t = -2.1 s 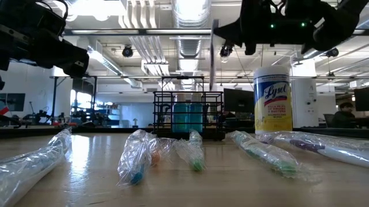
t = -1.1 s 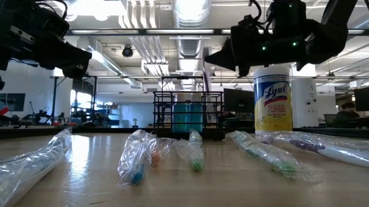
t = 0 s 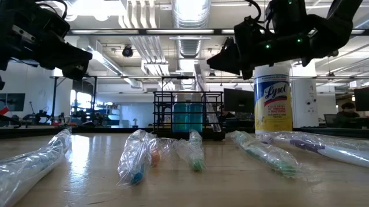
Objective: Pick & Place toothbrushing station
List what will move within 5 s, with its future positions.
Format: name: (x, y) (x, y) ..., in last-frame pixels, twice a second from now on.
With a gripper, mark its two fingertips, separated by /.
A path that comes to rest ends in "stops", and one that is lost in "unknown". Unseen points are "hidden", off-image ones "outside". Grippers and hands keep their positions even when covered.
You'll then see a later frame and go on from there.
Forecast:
wrapped light blue toothbrush: (31, 164) (31, 164) (31, 164) (31, 164) (31, 164) (31, 165) (31, 167) (51, 167) hidden hidden (173, 24)
wrapped toothbrush with blue tip: (135, 158) (135, 158) (135, 158) (135, 158) (135, 158) (135, 158) (135, 158) (135, 158) (140, 155) (144, 153) (144, 153)
wrapped orange toothbrush: (155, 149) (155, 149) (155, 149) (155, 149) (155, 149) (155, 149) (155, 149) (155, 149) (161, 148) (166, 147) (166, 147)
wrapped toothbrush with green tip: (194, 152) (194, 152) (194, 152) (194, 152) (194, 152) (194, 152) (194, 152) (194, 152) (202, 152) (209, 151) (209, 151)
robot's left gripper: (91, 60)/(90, 60) (91, 60)/(90, 59) (72, 53)/(71, 52) (73, 61)/(72, 60) (84, 59)/(83, 58) (74, 64)/(73, 63) (63, 65)/(62, 64) (63, 63)/(62, 62) (69, 41)/(67, 40) (73, 21)/(72, 21) (103, 36)/(103, 36)
robot's right gripper: (207, 62)/(209, 66) (227, 31)/(227, 39) (245, 27)/(244, 31) (235, 51)/(235, 51) (179, 38)/(179, 38) (88, 71)/(92, 74) (39, 129)/(74, 138) (52, 141)/(71, 144) (45, 47)/(46, 48) outside outside

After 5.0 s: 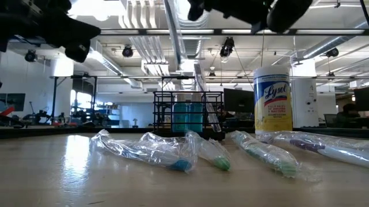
wrapped light blue toothbrush: (173, 24) (176, 35) (176, 36) (176, 36) (175, 38) (159, 36) (142, 36) (150, 52) (158, 69) (160, 78) (162, 87)
robot's left gripper: (103, 36)/(103, 36) (143, 24)/(142, 20) (165, 13)/(164, 0) (174, 10)/outside (173, 3)/(173, 0) outside outside (148, 25)/(148, 24) (158, 49)/(158, 49) (166, 69)/(166, 68) (167, 72)/(167, 72)
robot's right gripper: outside outside outside outside outside outside outside (267, 8)/(267, 8) (269, 21)/(269, 21) stops

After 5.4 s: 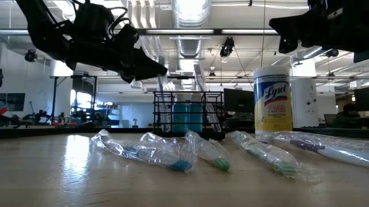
robot's left gripper: (165, 69)/(166, 66) (150, 43)/(151, 33) (115, 34)/(115, 33) (104, 36)/(104, 36) (91, 35)/(90, 35) (88, 48)/(87, 48) (88, 49)/(87, 48) (87, 47)/(86, 46) (87, 48)/(86, 47) (86, 48)/(85, 47) (88, 55)/(87, 54)
robot's right gripper: (269, 22)/(269, 22) (269, 26)/(269, 26) (268, 31)/(268, 31) (265, 31)/(265, 31) (264, 23)/(264, 23) (269, 68)/(269, 68) (309, 63)/(309, 63) (323, 94)/(328, 98) (331, 120)/(341, 119) (343, 151)/(352, 146) (365, 167)/(366, 157)

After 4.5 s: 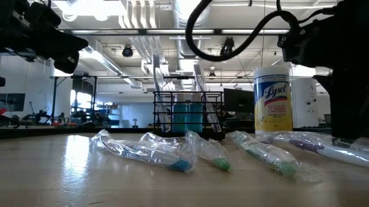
wrapped blue and white toothbrush: hidden hidden (330, 132) (305, 82) (257, 57) (210, 33) (179, 24) (174, 39) (167, 31) (156, 29) (156, 28)
robot's left gripper: (86, 48)/(85, 47) (88, 55)/(87, 54) (88, 55)/(87, 54) (88, 55)/(87, 54) (89, 44)/(88, 43) (89, 44)/(88, 44) (93, 32)/(89, 28) (106, 28)/(99, 16) (127, 13)/(120, 1) (144, 4)/outside (152, 7)/outside
robot's right gripper: (343, 151)/(352, 146) (365, 167)/(366, 157) (366, 152)/(366, 151) (292, 65)/(292, 65) outside outside (178, 6)/(178, 6) (172, 20)/(172, 20) (165, 14)/(165, 14) (155, 11)/(155, 11) (155, 8)/(155, 8)

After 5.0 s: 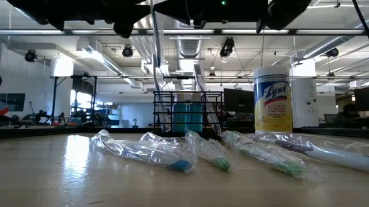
wrapped blue and white toothbrush: (156, 28) (156, 28) (156, 28) (133, 25) (100, 29) (91, 38) (90, 51) (94, 47) (109, 36) (130, 44) (151, 53)
robot's left gripper: (152, 7)/outside (158, 4)/outside (156, 1)/(156, 0) outside (97, 2)/(96, 1) (85, 13)/(84, 12) (87, 30)/(87, 29) (85, 26)/(84, 25) (110, 19)/(109, 19) (144, 18)/(144, 18) (163, 32)/(163, 31)
robot's right gripper: (155, 8)/(155, 8) (155, 9)/(155, 9) (156, 12)/(156, 12) outside outside (259, 0)/(259, 1) (262, 4)/(262, 4) (259, 10)/(259, 10) (256, 14)/(256, 15) stops

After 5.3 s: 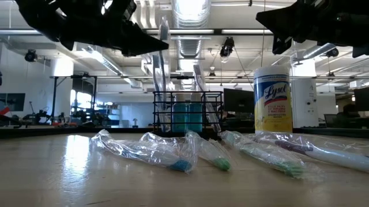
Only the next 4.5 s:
wrapped light blue toothbrush: (160, 93) (160, 93) (160, 93) (160, 93) (161, 93) (166, 93) (169, 93) stops
wrapped blue and white toothbrush: (164, 58) (168, 46) (167, 33) (162, 25) (144, 37) (156, 53) (162, 70) (163, 84) (162, 91) (161, 93)
robot's left gripper: (167, 44)/(167, 44) (169, 27)/(169, 26) (173, 25)/(173, 25) outside (143, 13)/(142, 13) (158, 32)/(158, 31) (166, 53)/(166, 52) (168, 69)/(168, 69) (167, 63)/(167, 62) (165, 69)/(164, 66)

